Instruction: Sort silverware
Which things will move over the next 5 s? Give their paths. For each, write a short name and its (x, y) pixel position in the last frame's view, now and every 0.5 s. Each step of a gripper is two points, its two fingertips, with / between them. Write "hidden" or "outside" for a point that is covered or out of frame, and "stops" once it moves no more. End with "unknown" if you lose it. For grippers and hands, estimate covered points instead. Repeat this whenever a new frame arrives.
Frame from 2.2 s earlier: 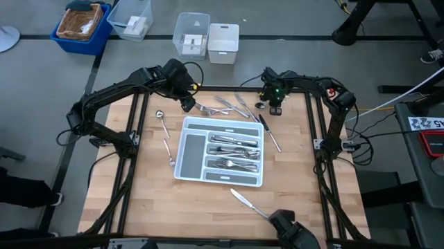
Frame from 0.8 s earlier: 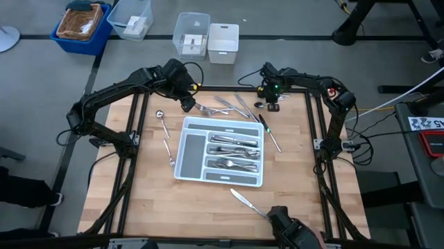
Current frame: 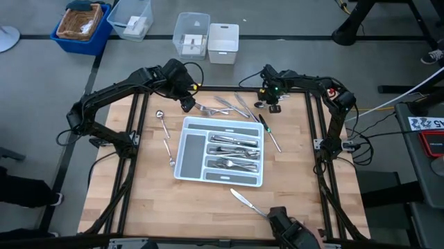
large metal spoon: (269, 104) (269, 104) (268, 103) (267, 102) (262, 99) (242, 87) (220, 69) (213, 66) stops
robot's left gripper: (191, 96)/(194, 100) (191, 96)/(194, 100) (191, 96)/(194, 100) (191, 96)/(194, 100) (191, 96)/(194, 100) (204, 87)/(208, 89) (216, 86)/(220, 87) (214, 81)/(218, 81) stops
robot's right gripper: (267, 102)/(267, 101) (269, 102)/(269, 98) (268, 104)/(267, 99) (269, 107)/(269, 106) (264, 102)/(264, 102) (241, 90)/(241, 90) (217, 65)/(217, 65) (215, 65)/(215, 65) (212, 65)/(212, 65) stops

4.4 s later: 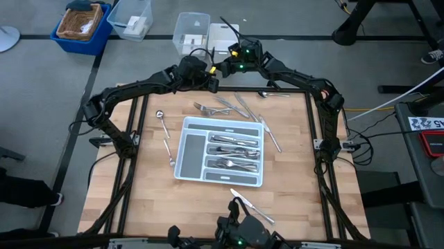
large metal spoon: (212, 66) (211, 67) (210, 67) (211, 67) (213, 69) (219, 83) (222, 106) (224, 127) (227, 141) (230, 149) (231, 151)
robot's left gripper: (215, 80)/(216, 80) (215, 80)/(217, 81) (218, 85)/(219, 86) (218, 86)/(218, 86) (217, 88)/(217, 88) (216, 98)/(216, 98) (217, 119)/(217, 119) (221, 138)/(221, 138) (223, 149)/(223, 149) (227, 151)/(227, 151) (226, 149)/(226, 152)
robot's right gripper: (212, 66)/(212, 66) (211, 67)/(211, 67) (210, 66)/(210, 66) (210, 66)/(210, 66) (209, 70)/(210, 69) (214, 87)/(214, 86) (221, 117)/(222, 116) (234, 136)/(234, 136) (255, 138)/(255, 138) (264, 128)/(264, 128) (274, 109)/(274, 108)

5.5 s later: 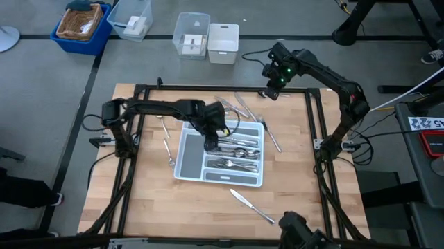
round soup spoon: (162, 122) (162, 122) (162, 122) (162, 122) (164, 122) (165, 118) (173, 109) (182, 105) (184, 107) (185, 109) (194, 107)
robot's left gripper: (217, 138)/(218, 142) (192, 117)/(194, 119) (166, 128)/(170, 129) (161, 121)/(165, 121) (160, 120)/(164, 120) (161, 119)/(162, 119) (174, 103)/(174, 103) (184, 100)/(184, 100) (186, 102)/(186, 102) (186, 103)/(186, 103) (196, 103)/(196, 103)
robot's right gripper: (268, 91)/(268, 91) (264, 94)/(265, 93) (262, 91)/(264, 87) (261, 90)/(263, 86) (261, 90)/(263, 86) (261, 89)/(263, 86) (262, 91)/(263, 87) (266, 96)/(267, 92) (270, 96)/(271, 93) (270, 105)/(271, 101) (271, 104)/(271, 104)

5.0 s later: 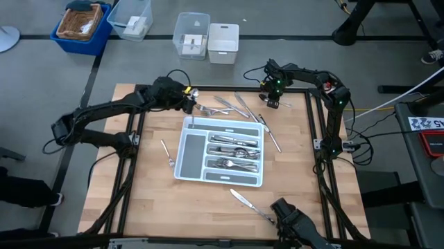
round soup spoon: (194, 107) (206, 121) (216, 140) (226, 150) (234, 154) stops
large metal spoon: (274, 101) (274, 102) (273, 102) (271, 104) (269, 105) (261, 103) (244, 81) (216, 80) (209, 81) (207, 83) (207, 84)
robot's left gripper: (196, 103)/(196, 103) (216, 117)/(216, 117) (225, 140)/(225, 140) (227, 148)/(226, 148) (228, 147)/(227, 150) (228, 131)/(228, 134) (222, 106)/(224, 108) (217, 92)/(221, 95) (215, 90)/(219, 92) stops
robot's right gripper: (271, 104)/(271, 104) (270, 104)/(270, 104) (270, 104)/(270, 104) (267, 106)/(267, 106) (265, 106)/(266, 106) (258, 103)/(258, 103) (240, 81)/(240, 81) (213, 70)/(213, 70) (207, 75)/(207, 74) (206, 76)/(206, 76) (205, 79)/(206, 78)

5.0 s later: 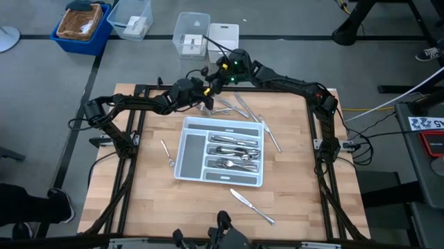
large metal spoon: (207, 84) (214, 92) (223, 104) (227, 125) (230, 142) (231, 150) stops
robot's left gripper: (216, 91)/(216, 91) (221, 99)/(221, 99) (226, 113)/(226, 113) (224, 139)/(224, 139) (221, 147)/(221, 147) (219, 150)/(219, 151) (221, 142)/(221, 146) (219, 122)/(220, 125) (215, 111)/(216, 114) stops
robot's right gripper: (205, 79)/(206, 78) (217, 82)/(219, 80) (239, 90)/(240, 88) (254, 103)/(255, 100) (257, 102)/(259, 99) (257, 101)/(260, 99) (255, 99)/(258, 97) (248, 103)/(251, 101) (248, 110)/(250, 107) (247, 108)/(250, 105) (248, 111)/(251, 109)

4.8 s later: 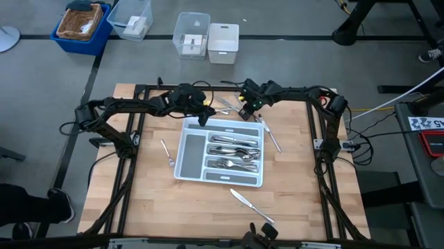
metal table knife: (246, 107) (246, 108) (246, 109) (244, 111) (237, 119) (231, 127) (229, 134) (232, 138) stops
robot's left gripper: (215, 110)/(216, 113) (214, 111)/(216, 113) (214, 111)/(216, 113) (214, 111)/(216, 113) (213, 108)/(215, 110) (197, 104)/(199, 106) (190, 108)/(192, 110) (190, 108)/(192, 111) (190, 108)/(192, 111) (170, 138)/(173, 138) (171, 144)/(171, 148)
robot's right gripper: (247, 109)/(249, 107) (249, 113)/(251, 110) (251, 114)/(251, 113) (245, 110)/(246, 109) (243, 110)/(244, 109) (235, 120)/(235, 119) (232, 136)/(232, 134) (242, 140)/(242, 139) (239, 141)/(239, 139) (239, 142)/(240, 138) (236, 138)/(236, 134)

